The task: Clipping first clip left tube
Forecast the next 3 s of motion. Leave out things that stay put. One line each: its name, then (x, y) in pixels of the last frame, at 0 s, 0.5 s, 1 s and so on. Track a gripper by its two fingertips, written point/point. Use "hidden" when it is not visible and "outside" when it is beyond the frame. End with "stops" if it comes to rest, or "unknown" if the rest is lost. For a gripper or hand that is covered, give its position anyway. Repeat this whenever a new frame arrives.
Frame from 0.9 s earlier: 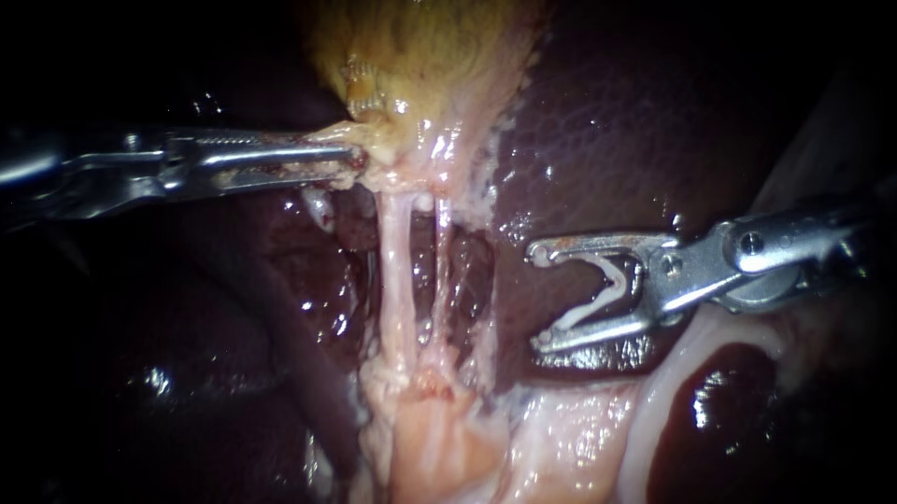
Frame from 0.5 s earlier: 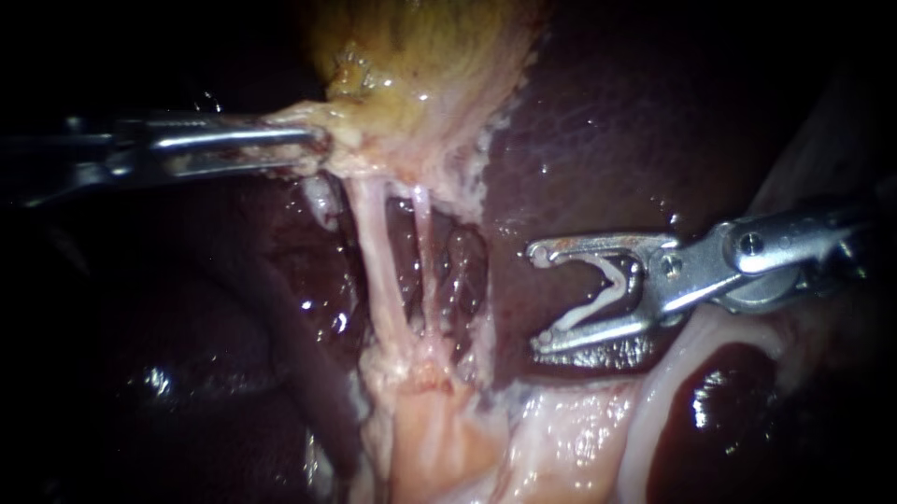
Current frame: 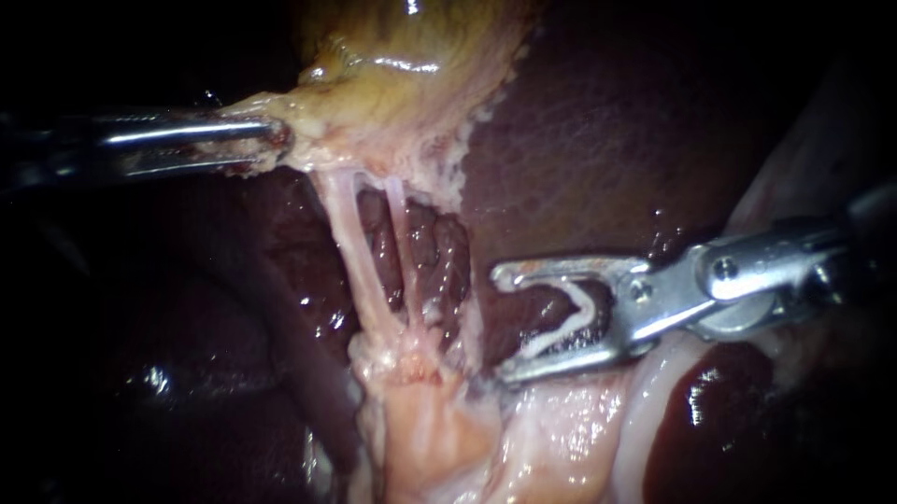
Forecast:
white surgical clip: (556, 318) (460, 337) (417, 327) (371, 354) (338, 398) (331, 400) (320, 392)
thick pale pink duct: (356, 260) (359, 262) (359, 263) (350, 274) (335, 295) stops
thin pink artery: (405, 258) (405, 259) (400, 260) (396, 269) (391, 286) (385, 286) (383, 286)
right gripper: (495, 276)/(500, 375) (404, 295)/(401, 393) (374, 288)/(362, 379) (325, 318)/(318, 406) (285, 363)/(283, 452) (278, 375)/(273, 433) (268, 381)/(266, 396)

